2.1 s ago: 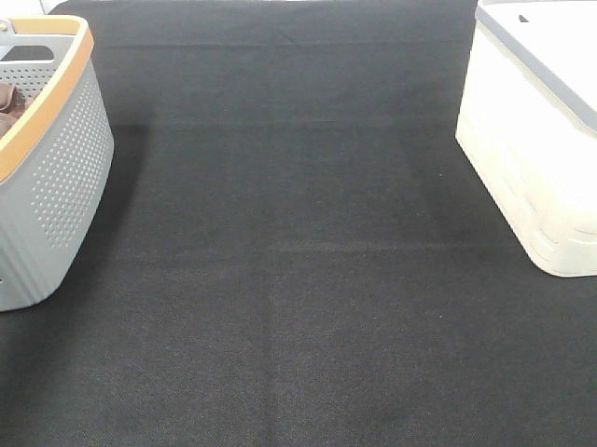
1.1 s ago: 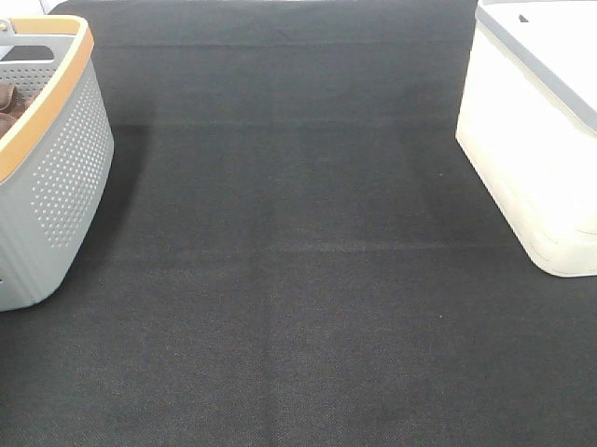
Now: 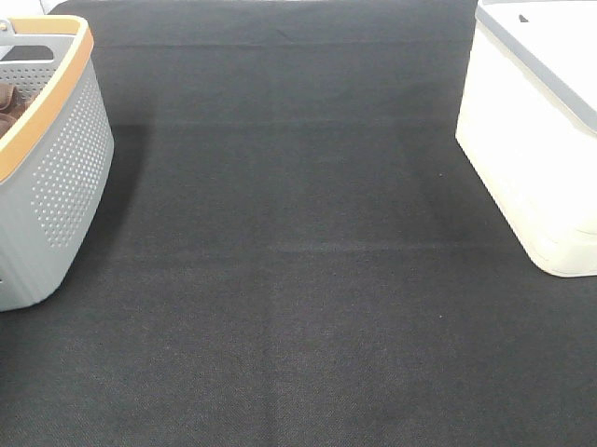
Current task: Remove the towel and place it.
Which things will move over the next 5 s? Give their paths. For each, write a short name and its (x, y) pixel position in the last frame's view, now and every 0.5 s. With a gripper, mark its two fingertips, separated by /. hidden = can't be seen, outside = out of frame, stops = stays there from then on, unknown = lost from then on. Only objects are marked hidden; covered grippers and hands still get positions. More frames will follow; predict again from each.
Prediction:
brown towel: (6, 121) (6, 120) (7, 114) (13, 80) (33, 56) (126, 70) (305, 92) (280, 115) (269, 129) (270, 129) (277, 118)
right gripper: outside outside outside outside outside outside outside (390, 205)/(382, 189) (311, 201)/(299, 185) (230, 179)/(210, 143) (208, 198)/(186, 167)

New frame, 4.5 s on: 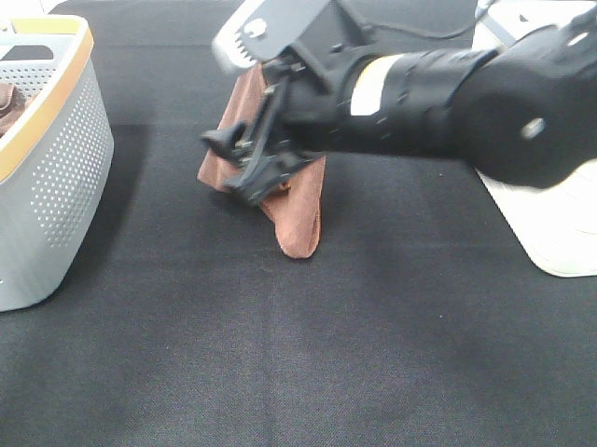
brown towel: (271, 129) (278, 117) (274, 107) (266, 105) (257, 104) (256, 102) (236, 92) (246, 100) (255, 108) (260, 115) (258, 119)
right gripper: (226, 177)/(205, 140) (207, 200)/(184, 169) (240, 173)/(229, 147) (286, 152)/(278, 129) (318, 136)/(314, 115) (308, 138)/(305, 116) (289, 149)/(285, 122) (277, 159)/(271, 134) (264, 170)/(258, 146) (254, 172)/(247, 149) (248, 157)/(240, 133)

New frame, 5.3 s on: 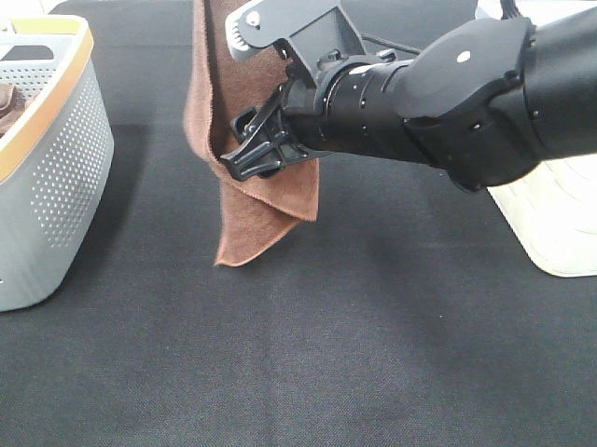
brown towel: (257, 121) (301, 108) (281, 107) (264, 106) (247, 104) (270, 111) (281, 99) (283, 80) (269, 88) (273, 89) (282, 91)
right gripper: (244, 147)/(235, 123) (270, 132)/(282, 104) (318, 132)/(329, 104) (293, 125)/(290, 93) (257, 116)/(238, 79) (240, 172)/(226, 140) (258, 173)/(249, 145) (289, 148)/(286, 124) (283, 125)/(278, 105) (291, 100)/(297, 78) (306, 94)/(315, 71)

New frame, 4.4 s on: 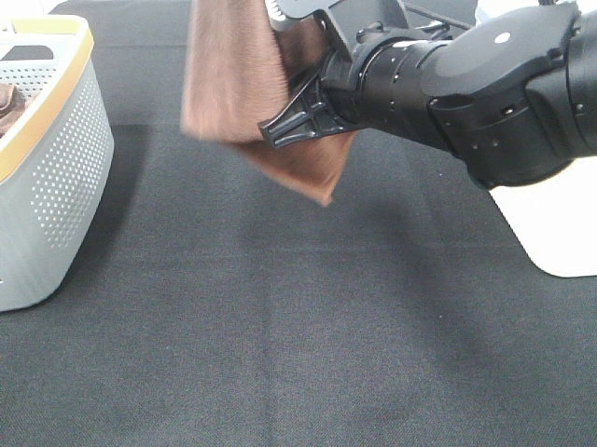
brown towel: (271, 88) (281, 91) (282, 86) (282, 80) (282, 75) (286, 67) (282, 88) (273, 134) (285, 164) (292, 195) (284, 225)
left gripper: outside outside outside outside outside outside outside (153, 124)/(161, 122) (150, 183)/(158, 181) (143, 235)/(153, 233) (119, 262)/(137, 263)
right gripper: (287, 101)/(293, 78) (305, 98)/(314, 75) (307, 69)/(312, 51) (308, 38)/(308, 25) (310, 7)/(304, 0) outside (373, 52)/(377, 45) (387, 120)/(394, 111) (403, 173)/(410, 164) (417, 223)/(425, 212) (421, 261)/(432, 239)

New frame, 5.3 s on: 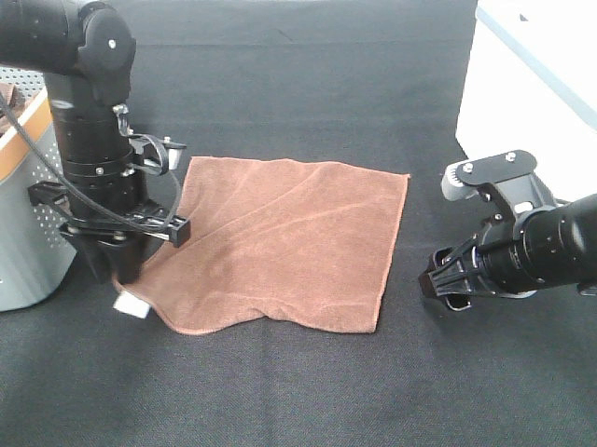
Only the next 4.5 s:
left gripper: (103, 280)/(127, 282) (75, 221)/(138, 239) outside outside outside outside outside outside outside outside
right gripper: (424, 286)/(437, 257) (428, 237)/(449, 210) (403, 240)/(414, 225) (500, 373)/(507, 360) outside outside outside outside outside outside

